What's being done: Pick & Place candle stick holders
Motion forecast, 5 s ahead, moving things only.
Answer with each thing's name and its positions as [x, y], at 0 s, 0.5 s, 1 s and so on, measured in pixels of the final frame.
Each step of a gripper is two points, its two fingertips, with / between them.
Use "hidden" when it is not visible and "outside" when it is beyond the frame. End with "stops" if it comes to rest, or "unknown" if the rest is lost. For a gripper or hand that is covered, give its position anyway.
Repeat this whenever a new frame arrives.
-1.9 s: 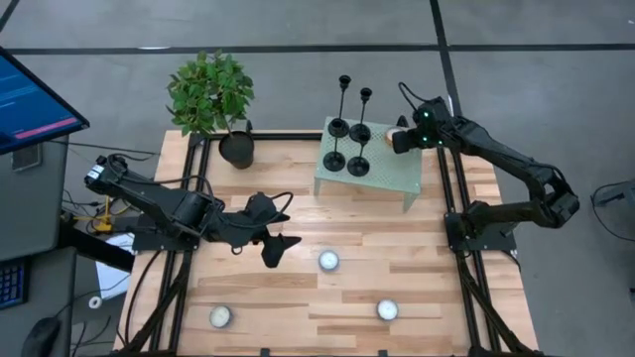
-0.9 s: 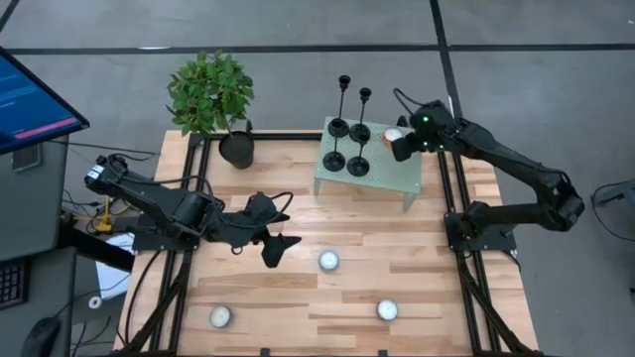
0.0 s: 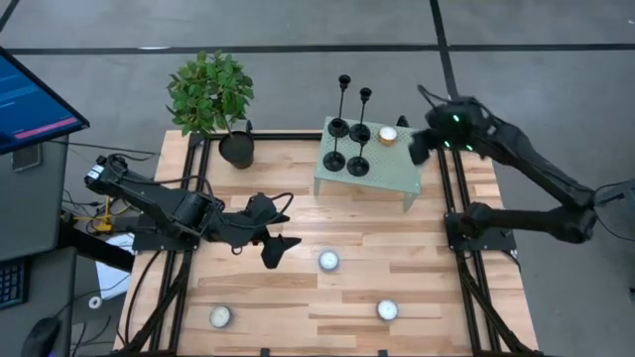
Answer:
left gripper: [302, 240]/[291, 218] [302, 241]/[291, 220] [302, 242]/[291, 221] [301, 245]/[291, 224] [301, 247]/[291, 226] [301, 247]/[291, 226] [301, 247]/[291, 226] [301, 247]/[291, 226] [301, 248]/[292, 227] [302, 250]/[293, 228] [302, 254]/[294, 233]
right gripper: [409, 150]/[415, 132] [415, 199]/[423, 196] [421, 248]/[432, 259] [421, 280]/[433, 299] [413, 285]/[423, 306] [403, 290]/[414, 312] [393, 295]/[405, 317] [383, 299]/[396, 321] [381, 300]/[393, 320] stops

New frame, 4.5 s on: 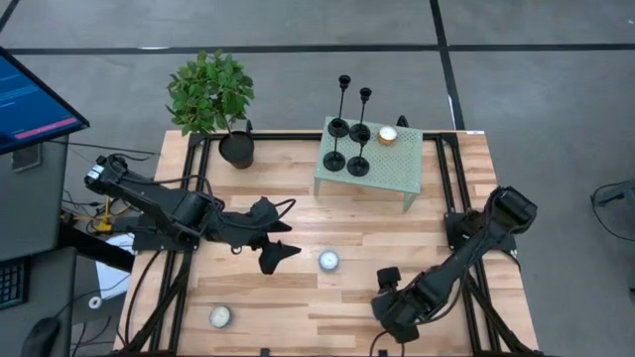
silver tin candle: hidden hidden hidden hidden hidden [413, 174] [414, 150] [413, 136] stops
left gripper: [302, 250]/[293, 228] [302, 254]/[294, 233] [302, 258]/[296, 237] [302, 262]/[297, 241] [302, 262]/[297, 241] [301, 262]/[297, 242] [300, 266]/[297, 245] stops
right gripper: [379, 301]/[391, 318] [381, 298]/[392, 315] [383, 295]/[394, 312] [388, 277]/[397, 294] [404, 208]/[408, 220] [407, 182]/[413, 164] [408, 158]/[417, 141] [407, 144]/[417, 128] [403, 144]/[414, 128] [405, 143]/[418, 123] [414, 137]/[428, 117]

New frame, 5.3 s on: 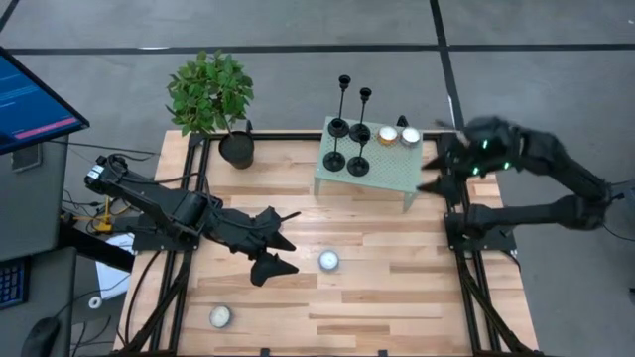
blue tin candle: [328, 261] [328, 261] [328, 261] [328, 260] [328, 258] [334, 249] [350, 231] [366, 210] [379, 184] [385, 170] [383, 171]
right gripper: [416, 187]/[421, 168] [365, 256]/[365, 232] [331, 271]/[330, 245] [326, 269]/[326, 245] [323, 268]/[324, 246] [328, 259]/[330, 239] [343, 241]/[346, 220] [357, 219]/[361, 198] [370, 192]/[376, 174] [374, 176]/[383, 160] [372, 174]/[383, 157]

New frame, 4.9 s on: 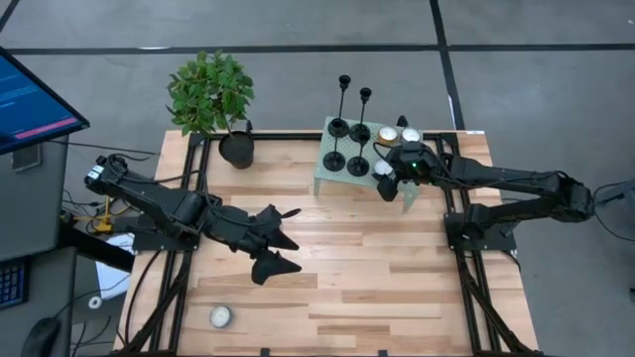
left gripper: [302, 269]/[300, 248] [301, 272]/[299, 251] [294, 301]/[292, 279] [288, 330]/[286, 307] [308, 338]/[315, 317] [333, 317]/[342, 300] [341, 274]/[348, 262] [341, 253]/[348, 241] [309, 292]/[310, 289] [262, 312]/[269, 302] [223, 329]/[235, 313]
right gripper: [372, 176]/[382, 160] [374, 169]/[385, 145] [394, 174]/[402, 148] [414, 179]/[418, 152] [419, 182]/[422, 156] [420, 182]/[423, 156] [419, 176]/[427, 150] stops

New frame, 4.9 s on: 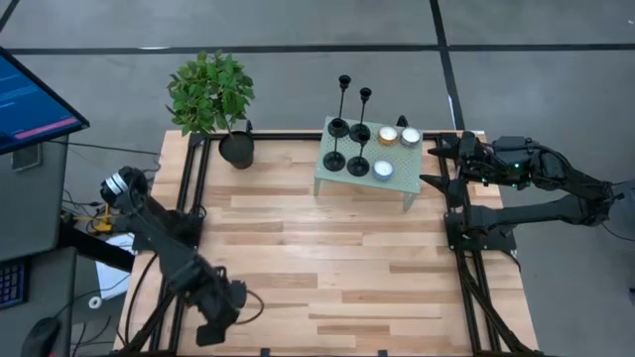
gray tin candle with cream wax: hidden hidden [220, 317] [220, 317] [220, 317] [220, 316] [223, 314] hidden [305, 242] [319, 248] [324, 257]
left gripper: [224, 329]/[237, 313] [216, 330]/[227, 309] [212, 331]/[221, 306] [214, 330]/[223, 305] [215, 328]/[223, 306] [215, 326]/[223, 307] [218, 324]/[226, 305] [245, 297]/[251, 279] [285, 266]/[290, 248] [317, 259]/[323, 240] [323, 268]/[328, 249]
right gripper: [419, 177]/[427, 151] [419, 173]/[428, 150] [419, 170]/[429, 149] [419, 168]/[431, 147] [419, 169]/[431, 148] [419, 170]/[431, 149] [420, 169]/[432, 149] [420, 169]/[432, 149] [420, 170]/[431, 150] [416, 191]/[425, 171] [398, 230]/[403, 208]

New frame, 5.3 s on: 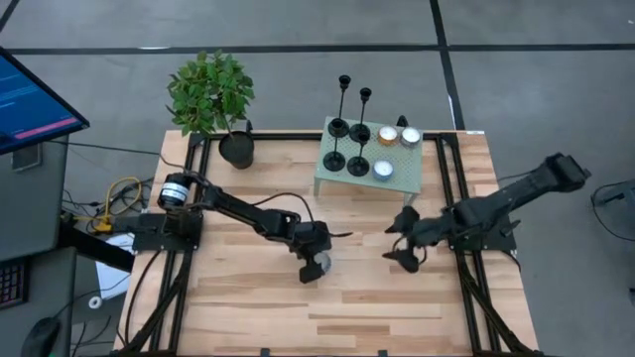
left gripper: [319, 274]/[324, 255] [326, 269]/[327, 245] [293, 265]/[290, 244] [292, 261]/[288, 252] [294, 261]/[292, 257] [300, 263]/[298, 259] [306, 266]/[304, 262] stops
right gripper: [382, 255]/[384, 232] [358, 270]/[358, 243] [328, 281]/[326, 254] [325, 279]/[323, 252] [321, 282]/[319, 257] [319, 280]/[318, 257] [316, 278]/[316, 258] [316, 280]/[315, 258] stops

